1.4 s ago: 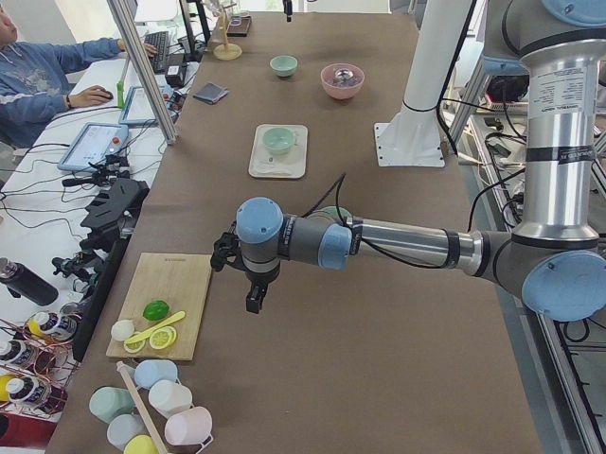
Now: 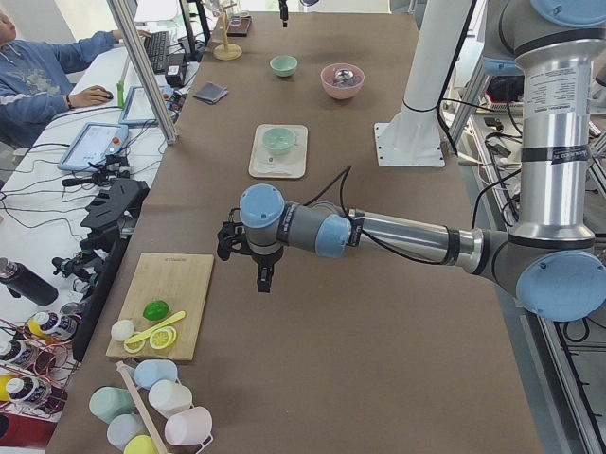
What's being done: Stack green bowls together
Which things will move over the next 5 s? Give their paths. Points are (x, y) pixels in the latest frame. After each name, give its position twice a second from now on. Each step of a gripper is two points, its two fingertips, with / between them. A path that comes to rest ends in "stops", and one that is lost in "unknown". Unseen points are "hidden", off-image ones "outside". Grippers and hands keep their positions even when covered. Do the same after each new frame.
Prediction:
green bowl: (332, 224) (332, 224) (332, 224) (332, 224) (332, 224) (332, 224) (333, 219) (334, 214) hidden (277, 135) (277, 136)
green bowl: (283, 66) (283, 66) (283, 66) (283, 66) (284, 67) (284, 68) (282, 69) (275, 70) (264, 71) (262, 75) (263, 85)
left gripper: (263, 292)/(265, 286) (281, 279)/(283, 272) (299, 265)/(300, 259) (313, 256)/(314, 250) (321, 252)/(321, 247) (329, 248)/(329, 244) (333, 241)/(332, 237) (321, 213)/(321, 210) (296, 167)/(296, 164) (280, 141)/(280, 138) (275, 145)/(275, 141)
right gripper: (285, 27)/(284, 25) (283, 39)/(282, 36) (281, 51)/(280, 47) (280, 59)/(279, 55) (280, 61)/(280, 57) (281, 63)/(281, 60) (280, 63)/(280, 61) (273, 63)/(273, 61) (263, 64)/(263, 61) (262, 68)/(262, 66) (263, 78)/(263, 75)

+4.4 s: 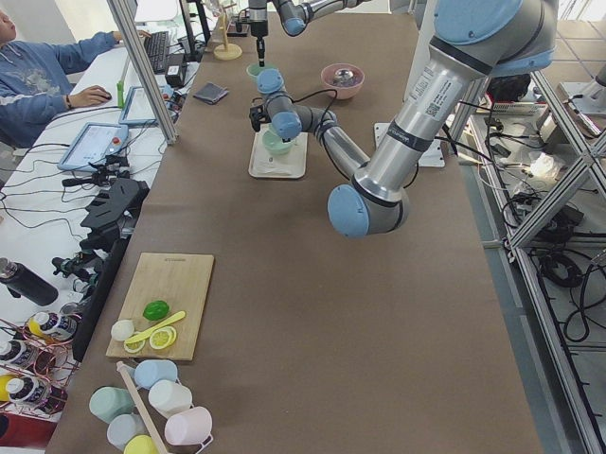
green bowl: (261, 74) (263, 83) (264, 93) (268, 107) (274, 122) (275, 126) (276, 130) stops
left gripper: (280, 140)/(280, 137) (276, 144)/(276, 140) (271, 148)/(271, 144) (263, 159)/(263, 155) (252, 179)/(253, 175) (249, 198)/(251, 193) (246, 217)/(248, 212) (245, 242)/(248, 236) (247, 274)/(250, 268) (248, 306)/(253, 299) (249, 318)/(254, 311)
right gripper: (261, 67)/(261, 64) (263, 76)/(263, 74) (264, 86)/(264, 83) (269, 99)/(269, 96) (273, 108)/(273, 105) (267, 87)/(267, 83) (262, 66)/(262, 62) (261, 47)/(261, 44) (267, 32)/(267, 29) (273, 17)/(272, 14) (276, 10)/(275, 8)

